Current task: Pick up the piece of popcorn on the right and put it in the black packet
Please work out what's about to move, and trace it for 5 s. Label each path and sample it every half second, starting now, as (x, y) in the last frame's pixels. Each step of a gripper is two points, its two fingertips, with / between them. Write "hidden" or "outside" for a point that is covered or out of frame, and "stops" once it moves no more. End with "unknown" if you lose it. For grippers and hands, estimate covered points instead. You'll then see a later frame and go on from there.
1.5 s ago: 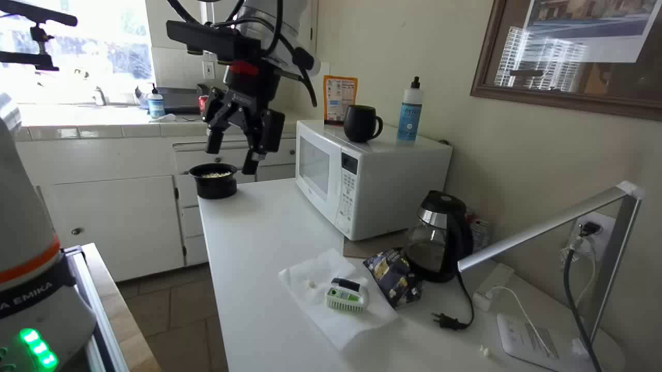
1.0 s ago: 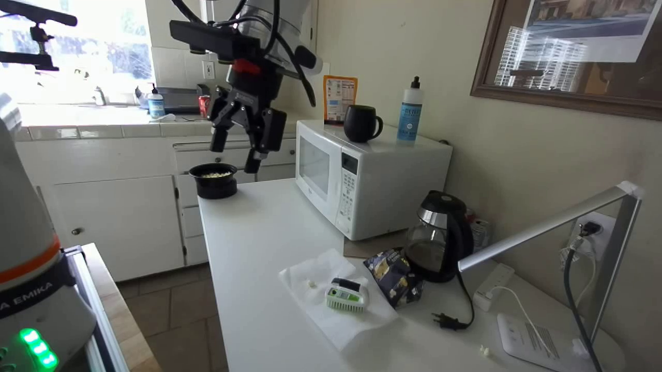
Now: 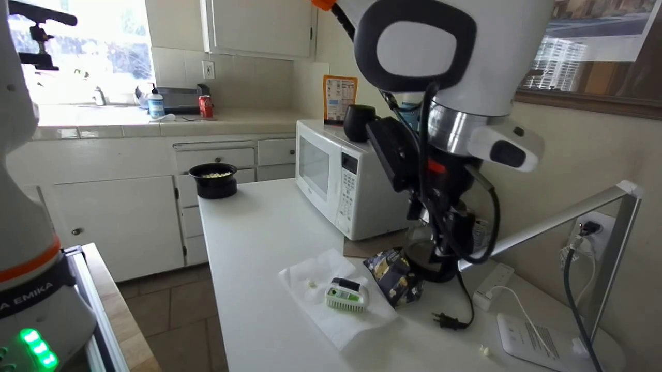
gripper: (433, 261)/(412, 222) (481, 291)/(461, 248) (482, 285)/(468, 243) (488, 317)/(490, 282) (485, 356)/(491, 321) (464, 354)/(478, 326) (468, 358)/(488, 331) (462, 354)/(484, 334) (468, 356)/(484, 345) (474, 362)/(491, 352) (472, 357)/(490, 348)

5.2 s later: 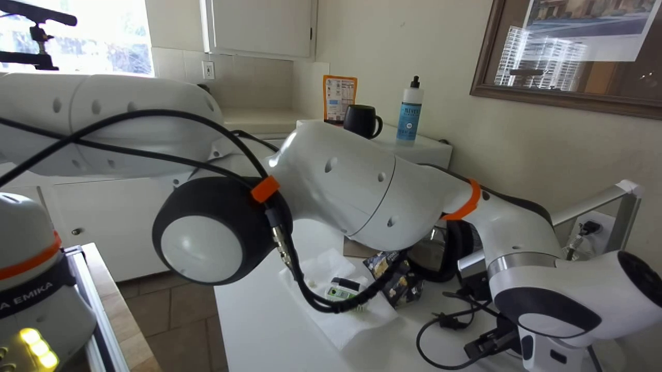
gripper: (468, 356)/(485, 348) (466, 357)/(478, 352) (469, 357)/(476, 353) (470, 357)/(475, 354) (469, 355)/(474, 353) (455, 325)/(460, 322) (419, 298)/(423, 296) (414, 297)/(418, 295) (400, 295)/(404, 293) (408, 299)/(412, 296) (409, 298)/(413, 296)

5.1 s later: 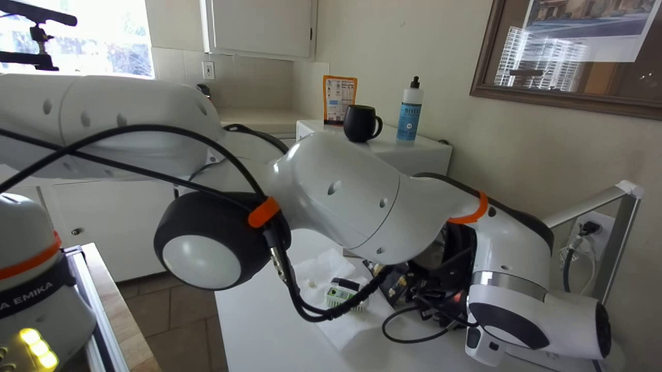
gripper: (409, 299)/(412, 296) (405, 298)/(409, 295) (402, 291)/(406, 288) (391, 287)/(406, 278) (388, 295)/(412, 279) (387, 294)/(406, 281) (392, 288)/(397, 284) (395, 292)/(395, 292) (404, 306)/(404, 306) (402, 293)/(402, 292) (396, 279)/(396, 279)

